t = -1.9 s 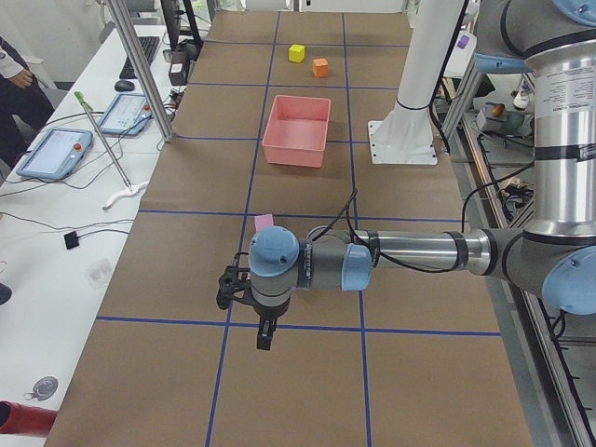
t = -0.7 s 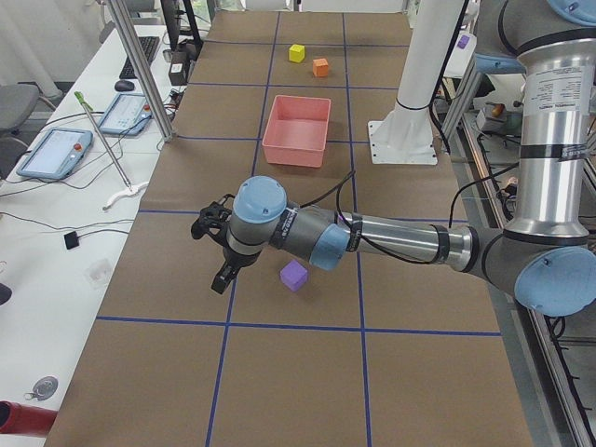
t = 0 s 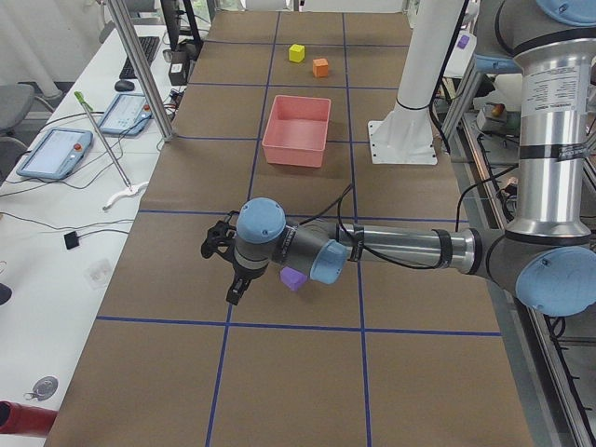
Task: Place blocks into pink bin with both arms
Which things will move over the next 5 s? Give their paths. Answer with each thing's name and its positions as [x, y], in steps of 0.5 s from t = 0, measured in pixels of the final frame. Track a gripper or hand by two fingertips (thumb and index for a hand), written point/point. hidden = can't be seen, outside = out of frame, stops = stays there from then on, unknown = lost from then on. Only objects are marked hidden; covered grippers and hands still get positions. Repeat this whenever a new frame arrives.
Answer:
purple block: [294, 275] [294, 275] [294, 275] [294, 275] [294, 275] [294, 275] [294, 275] [294, 266] [294, 201] [301, 175] [309, 148]
robot's left gripper: [235, 295]/[253, 267] [246, 281]/[260, 254] [259, 249]/[276, 229] [270, 264]/[291, 247] [280, 277]/[299, 258] [286, 281]/[305, 262] [286, 285]/[304, 266] [288, 265]/[300, 254] [286, 193]/[295, 181] [294, 140]/[299, 128] [312, 126]/[316, 115]

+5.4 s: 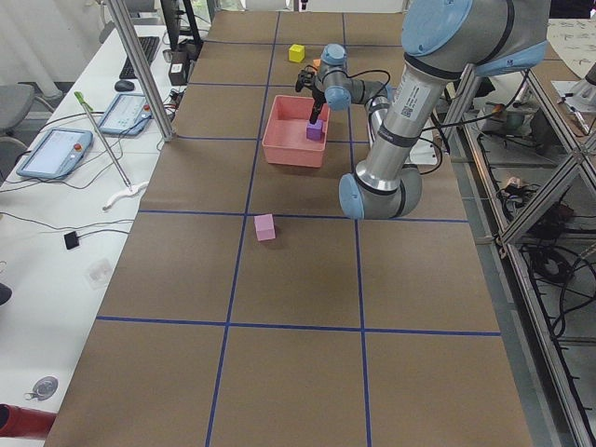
orange block: [320, 67] [320, 67] [320, 67] [320, 67] [320, 67] [319, 66] [318, 68] [313, 74] [309, 80] hidden hidden
robot's left gripper: [313, 123]/[320, 108] [311, 141]/[324, 127] [310, 148]/[323, 135] [310, 149]/[323, 135] [310, 149]/[323, 135] [310, 149]/[323, 135] [309, 149]/[322, 136] [308, 153]/[321, 139] [306, 156]/[319, 142] [304, 159]/[317, 145] [287, 171]/[301, 158]
robot's right gripper: [303, 10]/[302, 4] [305, 24]/[304, 17] [310, 46]/[309, 38] [317, 61]/[315, 53] [321, 71]/[319, 62] [320, 73]/[318, 65] [312, 69]/[312, 64] [303, 71]/[306, 66] [304, 87]/[311, 80] [302, 102]/[311, 92] [291, 83]/[301, 72]

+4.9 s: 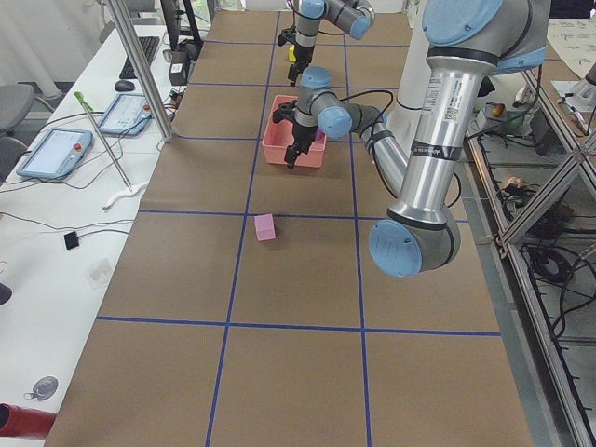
pink block: [264, 227] [264, 227] [264, 227] [264, 227] [264, 227] [265, 224] [272, 196] [286, 146] [302, 135] [311, 144] [311, 144]
human hand on the left: outside outside outside [44, 86]/[39, 92] [70, 64]/[66, 72] [82, 63]/[77, 70] [83, 63]/[77, 70] [84, 52]/[79, 60] [89, 48]/[88, 57] [93, 49]/[96, 58] [93, 49]/[97, 57]
robot's left gripper: [290, 168]/[304, 155] [256, 200]/[271, 185] [238, 224]/[253, 207] [248, 231]/[251, 208] [263, 237]/[262, 216] [268, 239]/[267, 221] [270, 210]/[270, 195] [286, 152]/[286, 138] [302, 126]/[302, 109] [305, 141]/[312, 122] [305, 149]/[314, 131]
robot's right gripper: [293, 86]/[303, 75] [286, 64]/[291, 52] [284, 55]/[286, 44] [284, 54]/[286, 43] [285, 49]/[284, 37] [287, 47]/[285, 36] [288, 42]/[286, 31] [292, 36]/[289, 26] [294, 38]/[290, 29] [297, 39]/[293, 30] [291, 36]/[295, 28]

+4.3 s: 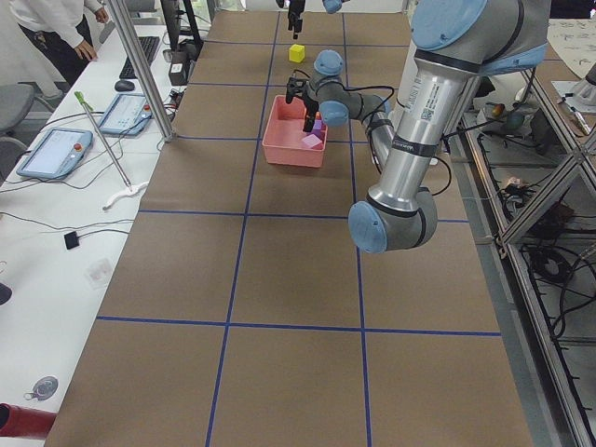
yellow block: [296, 53] [296, 53] [296, 53] [296, 53] [296, 53] [296, 53] [294, 53] [288, 60] [281, 70] [287, 92] [293, 114]
human hand on the left: [92, 49]/[96, 58] [93, 49]/[97, 57] [94, 49]/[98, 57] [91, 48]/[94, 56] [86, 46]/[89, 54] [82, 45]/[83, 53] [76, 48]/[77, 55] [62, 57]/[63, 64] [43, 68]/[46, 75] [37, 74]/[40, 80] [30, 80]/[34, 86]
human hand on the right: [104, 15]/[106, 22] outside outside outside outside outside [87, 22]/[89, 29] [80, 26]/[83, 33] [71, 32]/[73, 38] [66, 32]/[68, 39] [61, 32]/[64, 39]
robot's left gripper: [305, 131]/[308, 111] [305, 148]/[313, 129] [305, 149]/[313, 131] [305, 148]/[313, 130] [305, 149]/[314, 130] [305, 149]/[314, 131] [290, 159]/[302, 142] [255, 207]/[275, 189] [255, 235]/[275, 216] [257, 240]/[278, 220] [260, 244]/[279, 224]
robot's right gripper: [295, 39]/[290, 31] [295, 37]/[296, 28] [288, 39]/[293, 32] [290, 48]/[296, 41] [293, 52]/[300, 44] [295, 56]/[300, 48] [294, 56]/[297, 50] [285, 58]/[288, 54] [281, 74]/[284, 70] [285, 99]/[289, 92] [288, 105]/[297, 93]

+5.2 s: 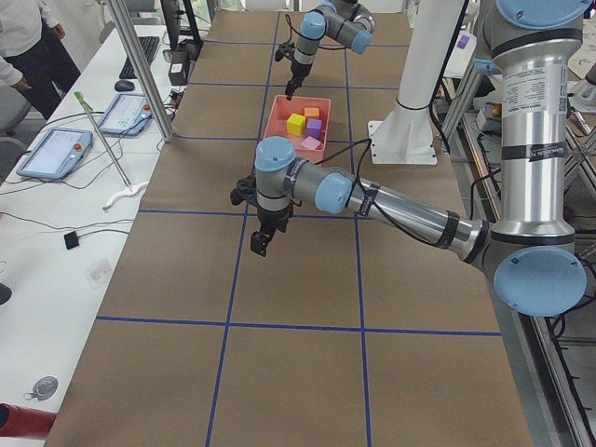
human hand on the left: [27, 83]/[31, 88] [36, 71]/[39, 77] [46, 58]/[48, 65] [59, 50]/[60, 57] [73, 43]/[74, 49] [71, 45]/[72, 51] [67, 48]/[68, 54] [64, 49]/[66, 56] outside outside outside
human hand on the right: [59, 33]/[61, 39] [60, 32]/[62, 38] [60, 31]/[63, 37] [74, 28]/[77, 34] [90, 24]/[93, 30] [92, 24]/[95, 30] [91, 25]/[94, 31] [89, 27]/[92, 33] [84, 32]/[88, 38] [85, 34]/[88, 40] [90, 32]/[93, 39]
robot's left gripper: [263, 255]/[281, 233] [262, 284]/[278, 258] [285, 319]/[294, 287] [295, 326]/[302, 293] [302, 330]/[309, 297] stops
robot's right gripper: [289, 100]/[298, 87] [280, 71]/[287, 57] [277, 41]/[276, 28] [286, 18]/[282, 8] [304, 0]/outside outside outside [313, 1]/outside stops

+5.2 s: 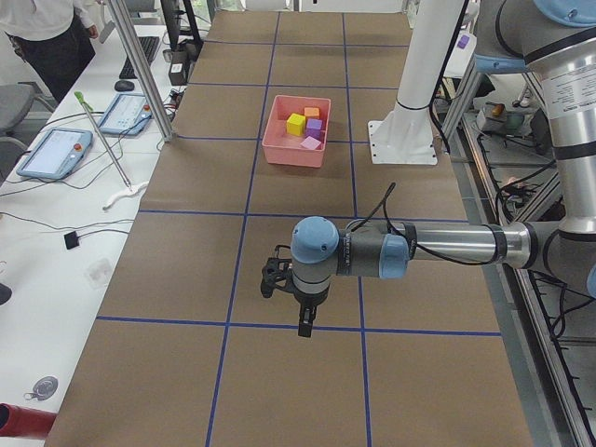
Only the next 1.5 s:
human hand on the right: [92, 32]/[95, 38] [101, 30]/[103, 36] [109, 28]/[111, 34] [109, 28]/[112, 34]

